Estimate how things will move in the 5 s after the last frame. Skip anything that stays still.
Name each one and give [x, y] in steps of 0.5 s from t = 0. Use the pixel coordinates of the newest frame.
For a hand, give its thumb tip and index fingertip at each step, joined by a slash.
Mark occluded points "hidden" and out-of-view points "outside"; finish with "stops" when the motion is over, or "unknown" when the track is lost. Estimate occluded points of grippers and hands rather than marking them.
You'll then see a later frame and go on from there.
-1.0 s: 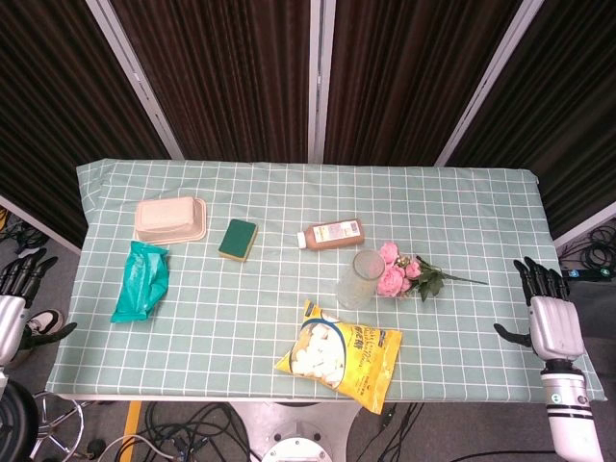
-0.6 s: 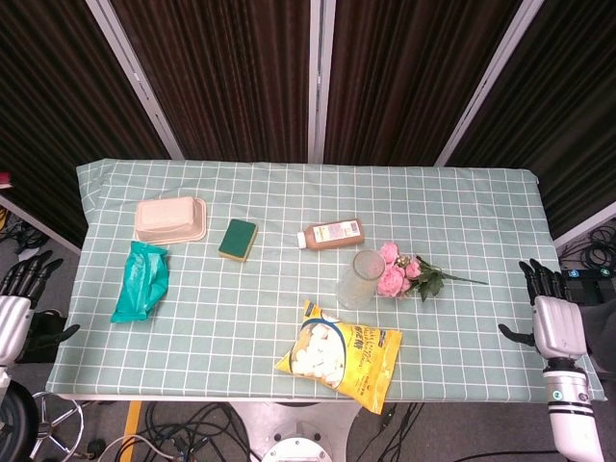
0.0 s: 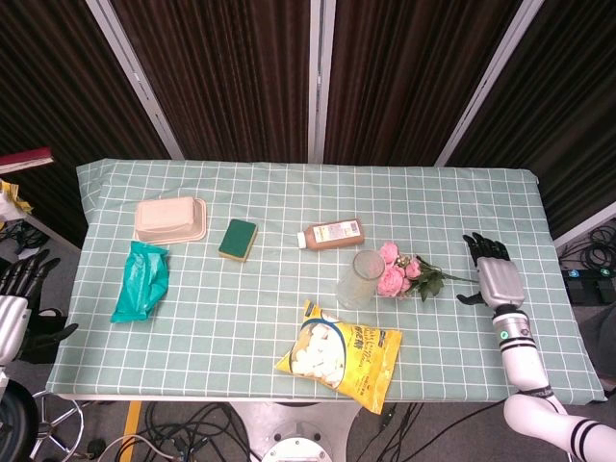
pink flower bouquet: [414, 273] [414, 273] [415, 273] [443, 254] [468, 222] [434, 234] [397, 237] [383, 242] [381, 254] [416, 266] [424, 266]
right robot hand: [457, 295]/[463, 236] [419, 287]/[420, 235] [417, 279]/[415, 250] [451, 260]/[451, 238] [483, 227]/[485, 200] [441, 229]/[440, 196] [402, 232]/[399, 200] [388, 241]/[385, 208] [387, 254]/[379, 221] [440, 292]/[441, 221] [490, 308]/[508, 243]

